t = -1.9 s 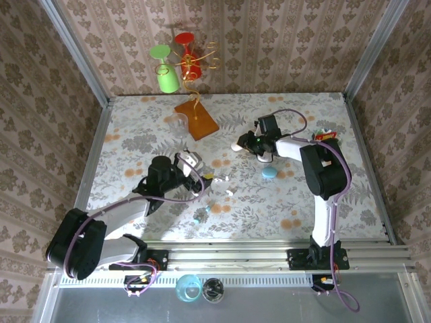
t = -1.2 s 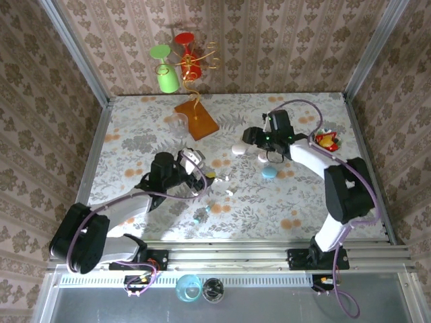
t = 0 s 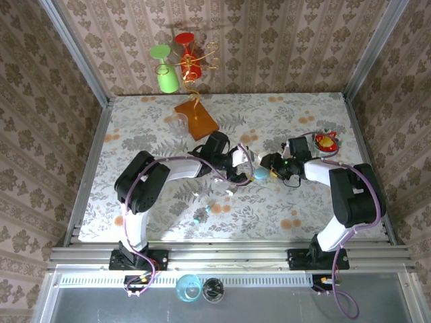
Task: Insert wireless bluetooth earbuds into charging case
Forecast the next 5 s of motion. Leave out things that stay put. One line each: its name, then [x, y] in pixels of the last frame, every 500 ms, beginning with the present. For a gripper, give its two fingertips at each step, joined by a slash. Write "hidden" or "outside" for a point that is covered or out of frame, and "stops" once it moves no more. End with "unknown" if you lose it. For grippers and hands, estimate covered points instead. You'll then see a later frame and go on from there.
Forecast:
blue earbud charging case: [261, 174] [262, 173] [263, 173] [256, 169] [247, 164] [241, 165] [240, 165] [240, 162] [241, 153] [237, 145] [235, 143]
robot's left gripper: [252, 159]/[255, 178] [258, 164]/[265, 181] [261, 168]/[266, 179] [259, 173]/[261, 180] [246, 161]/[249, 169] [242, 162]/[244, 170] [242, 162]/[244, 169] [240, 153]/[246, 168] [228, 144]/[238, 164] [230, 141]/[239, 160] [234, 139]/[240, 153]
robot's right gripper: [262, 162]/[269, 168] [279, 154]/[290, 162] [287, 156]/[298, 164] [284, 157]/[294, 165] [262, 155]/[268, 163] [245, 159]/[248, 165] [243, 159]/[245, 163] [244, 159]/[245, 162] [246, 145]/[246, 148] [242, 137]/[241, 140] [240, 138]/[239, 141]

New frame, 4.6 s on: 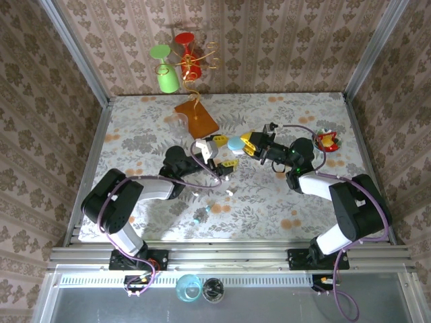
blue earbud charging case: [236, 143] [234, 143] [234, 143] [234, 145] [234, 145] [234, 145] [234, 145] [232, 150] [229, 160] [229, 164] [229, 164]
robot's left gripper: [231, 140]/[239, 159] [234, 139]/[240, 152] [236, 141]/[240, 152] [236, 141]/[240, 152] [236, 141]/[240, 152] [236, 141]/[240, 153] [236, 142]/[240, 152] [237, 144]/[240, 153] [232, 161]/[233, 169] stops
robot's right gripper: [242, 137]/[241, 141] [240, 138]/[239, 141] [240, 138]/[239, 141] [239, 139]/[238, 143] [239, 139]/[238, 143] [239, 139]/[238, 142] [239, 139]/[238, 143] [245, 135]/[244, 145] [237, 161]/[247, 148] [231, 172]/[241, 153] [231, 166]/[244, 149]

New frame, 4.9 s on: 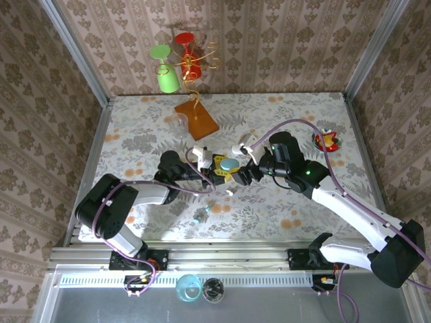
blue earbud charging case: [230, 164] [229, 163] [223, 157] [203, 141] [192, 135] stops
blue earbud: [207, 209] [207, 209] [207, 209] [207, 209] [207, 209] [207, 209] [207, 209] [216, 202] [235, 192] [256, 185] hidden
robot's left gripper: [233, 164]/[234, 172] [233, 166]/[233, 174] [226, 160]/[227, 168] [208, 144]/[211, 151] [196, 137]/[200, 143] stops
robot's right gripper: [231, 168]/[243, 150] [234, 155]/[249, 142] [236, 153]/[250, 141] [232, 168]/[243, 167] [211, 193]/[218, 193] [206, 202]/[210, 201] [204, 204]/[208, 203] [207, 203]/[208, 203] [250, 179]/[250, 179] [259, 177]/[265, 181] [253, 180]/[260, 184]

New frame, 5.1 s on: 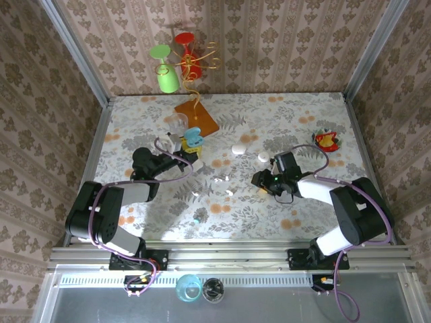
blue earbud charging case: [194, 137] [191, 137] [183, 137] [178, 137] [178, 137] [186, 139] [201, 143] [217, 147] [223, 150] [230, 152] [236, 155]
blue earbud: hidden [255, 184] hidden hidden hidden hidden hidden [242, 160] [239, 160] [235, 159] [232, 159]
robot's left gripper: [197, 139]/[202, 146] [196, 139]/[201, 145] [183, 139]/[189, 144] [181, 139]/[187, 144] [181, 139]/[187, 144] [181, 139]/[187, 144] [188, 142]/[193, 147] [216, 147]/[221, 154] [232, 153]/[235, 161] [237, 154]/[240, 162] [239, 156]/[242, 164]
robot's right gripper: [252, 181]/[258, 185] [251, 179]/[260, 182] [247, 178]/[258, 173] [251, 182]/[256, 177] [252, 183]/[256, 179] [254, 183]/[256, 180] [253, 175]/[257, 173] [245, 157]/[248, 157] [239, 154]/[240, 154] [235, 153]/[237, 153] [233, 154]/[235, 154]

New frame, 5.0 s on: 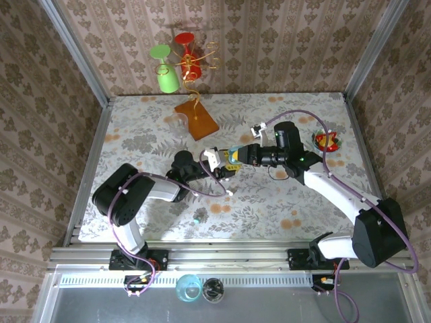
blue earbud charging case: [236, 155] [235, 155] [234, 153] [212, 144] [177, 132] [163, 129] [155, 131] [155, 131] [154, 132] [156, 132] [160, 132]
blue earbud: [232, 159] [231, 159] [231, 157] [210, 149] [177, 137] [163, 134] [155, 136] [155, 136] [154, 136] [155, 137] [159, 138]
robot's left gripper: [239, 156]/[242, 164] [239, 155]/[242, 163] [239, 155]/[242, 163] [213, 142]/[218, 149] [178, 133]/[185, 138] [162, 131]/[170, 134] [155, 132]/[163, 135] [155, 133]/[162, 136] [156, 133]/[163, 137] [158, 134]/[166, 137] [163, 135]/[170, 138]
robot's right gripper: [233, 154]/[235, 154] [232, 154]/[235, 155] [234, 156]/[239, 155] [231, 165]/[238, 162] [210, 198]/[218, 192] [189, 214]/[197, 205] [193, 223]/[198, 214] [197, 222]/[200, 214] [201, 215]/[205, 209] [245, 196]/[250, 193] [249, 192]/[260, 187]

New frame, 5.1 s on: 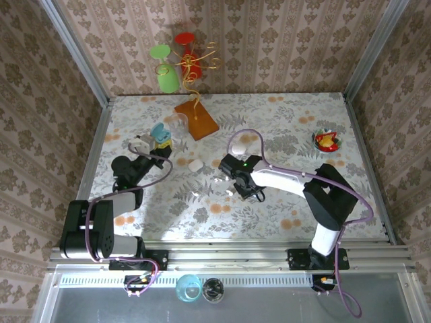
blue earbud charging case: [160, 133] [160, 133] [160, 133] [165, 135] [183, 143] [201, 150] [214, 157] [219, 162] stops
blue earbud: [160, 138] [160, 138] [160, 138] [165, 140] [182, 147] [199, 154] [211, 160] [215, 165] stops
robot's left gripper: [163, 135]/[170, 139] [163, 135]/[170, 139] [163, 136]/[170, 139] [163, 136]/[170, 139] [172, 140]/[178, 144] [201, 149]/[205, 156] [221, 159]/[223, 167] [223, 163]/[224, 172] stops
robot's right gripper: [246, 190]/[256, 184] [250, 193]/[255, 188] [251, 194]/[255, 190] [254, 194]/[257, 191] [252, 187]/[255, 184] [239, 170]/[242, 169] [228, 165]/[231, 163] [225, 163]/[227, 161] [224, 164]/[227, 162] [224, 161]/[230, 157] [220, 157]/[227, 151]

